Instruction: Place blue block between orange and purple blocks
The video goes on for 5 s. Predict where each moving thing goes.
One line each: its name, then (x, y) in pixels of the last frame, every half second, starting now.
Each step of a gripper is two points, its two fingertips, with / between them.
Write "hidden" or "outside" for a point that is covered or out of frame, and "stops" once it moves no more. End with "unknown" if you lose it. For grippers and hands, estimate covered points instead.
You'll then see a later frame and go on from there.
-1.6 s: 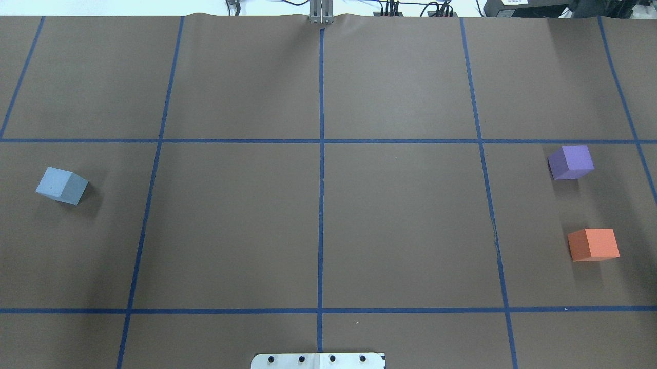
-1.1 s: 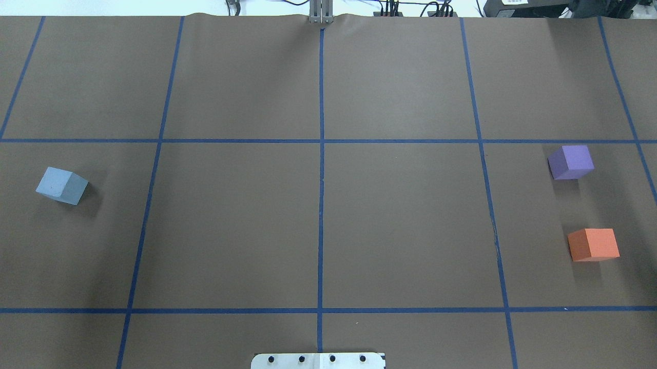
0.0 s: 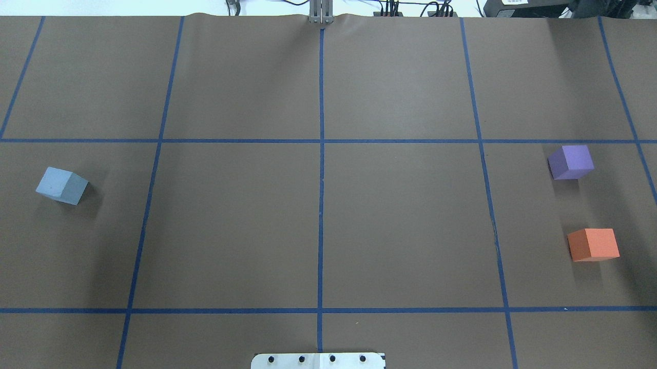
light blue block: (63, 186) (63, 186) (63, 186) (63, 186) (64, 186) (83, 176) (138, 160) (220, 174) (302, 188) (317, 193) (317, 193)
robot's left gripper: outside outside (22, 158)/(55, 168) (48, 181)/(82, 191) (53, 187)/(81, 195) (69, 182)/(89, 188) (136, 151)/(155, 156) (248, 173)/(270, 174) (305, 192)/(327, 193) (303, 192)/(333, 192) (294, 170)/(335, 170)

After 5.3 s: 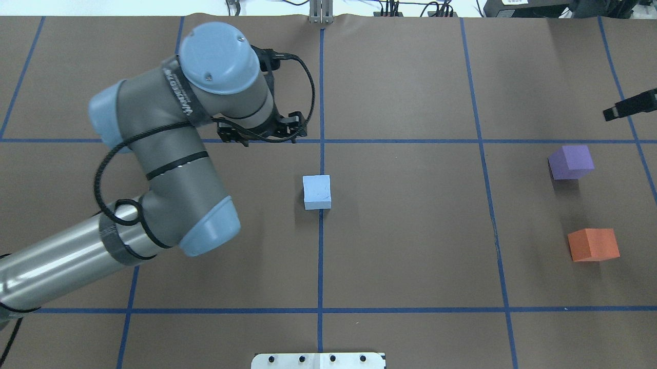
light blue block: (317, 193) (317, 193) (317, 193) (317, 193) (317, 193) (317, 193) (318, 192) (321, 185) (349, 158) (452, 141) (554, 126)
robot's left gripper: (252, 143)/(295, 141) (154, 111)/(199, 111) (41, 103)/(87, 114) outside outside outside outside outside outside outside outside
robot's right gripper: (607, 117)/(642, 107) (477, 118)/(514, 115) (368, 144)/(413, 144) (309, 166)/(352, 166) (295, 182)/(335, 180) (299, 190)/(337, 188) (302, 194)/(335, 192) (305, 192)/(328, 190) (327, 154)/(350, 155) (430, 107)/(454, 106) (534, 125)/(559, 123)

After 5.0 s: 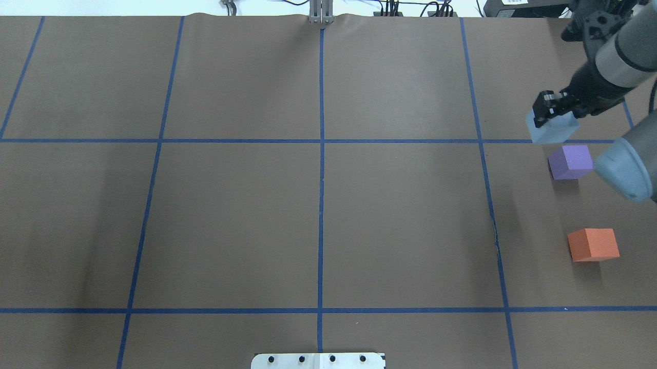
light blue block: (552, 125) (590, 163) (599, 187) (589, 197) (582, 202) stops
robot's right gripper: (532, 123)/(557, 122) (582, 167)/(606, 165) (586, 190)/(610, 188) (574, 197)/(596, 196) (568, 202)/(591, 200) (561, 199)/(595, 196) (591, 176)/(629, 172) outside outside outside outside

